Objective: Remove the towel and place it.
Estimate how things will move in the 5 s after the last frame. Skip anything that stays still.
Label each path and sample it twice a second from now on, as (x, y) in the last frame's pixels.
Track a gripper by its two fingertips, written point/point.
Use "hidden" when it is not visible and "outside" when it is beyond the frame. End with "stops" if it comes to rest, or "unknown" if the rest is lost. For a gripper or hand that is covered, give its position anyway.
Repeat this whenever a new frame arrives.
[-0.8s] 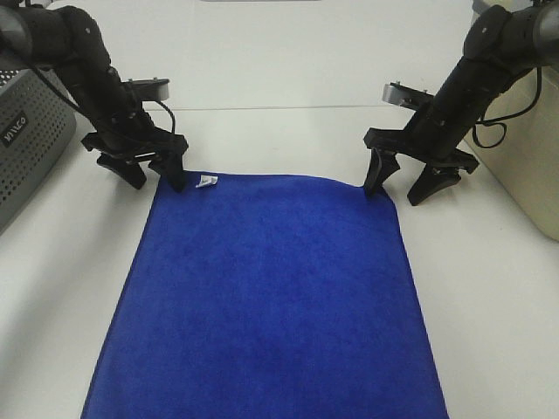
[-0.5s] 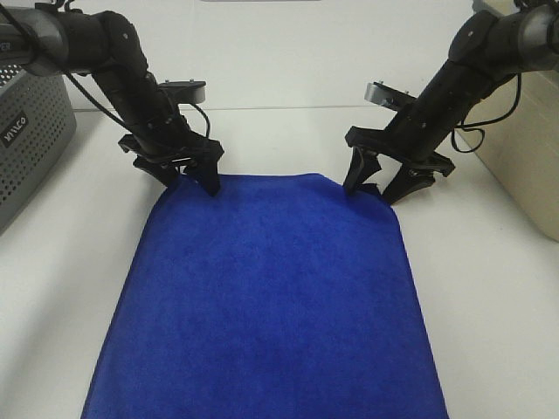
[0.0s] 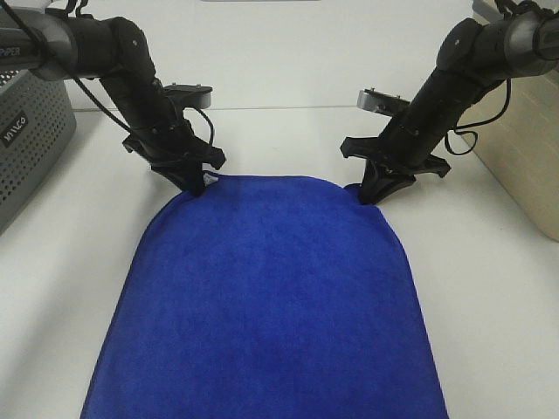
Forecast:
blue towel: (270, 307) (270, 307) (272, 303) (272, 282) (273, 262) (272, 260) (271, 267) (272, 270) (272, 272) (273, 275) (273, 277)
left gripper: (195, 194)/(200, 194) (192, 194)/(198, 194) (192, 172)/(197, 171) (194, 125)/(199, 123) (195, 87)/(201, 85) (198, 83)/(203, 80) (200, 102)/(205, 98) (201, 117)/(207, 113) (197, 118)/(202, 113) (194, 118)/(199, 114) (192, 121)/(207, 118)
right gripper: (362, 202)/(367, 203) (362, 200)/(367, 202) (365, 170)/(370, 172) (368, 124)/(372, 127) (371, 85)/(376, 88) (366, 83)/(370, 86) (362, 95)/(366, 99) (362, 101)/(367, 105) (359, 104)/(363, 107) (355, 110)/(360, 114) (347, 112)/(365, 113)

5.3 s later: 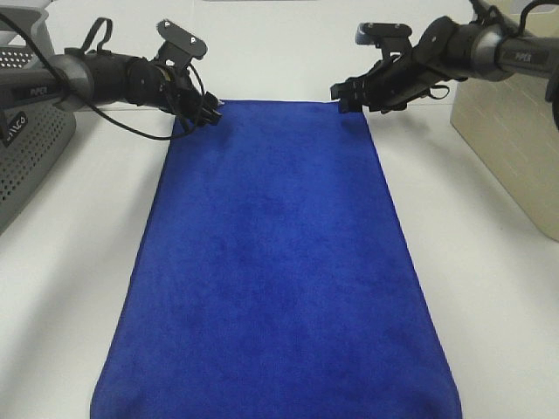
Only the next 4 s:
left gripper: (190, 123)/(213, 121) (126, 64)/(175, 75) (67, 7)/(131, 20) outside outside outside outside outside outside
right gripper: (341, 111)/(370, 110) (352, 66)/(399, 69) (383, 33)/(440, 36) outside outside outside outside outside outside

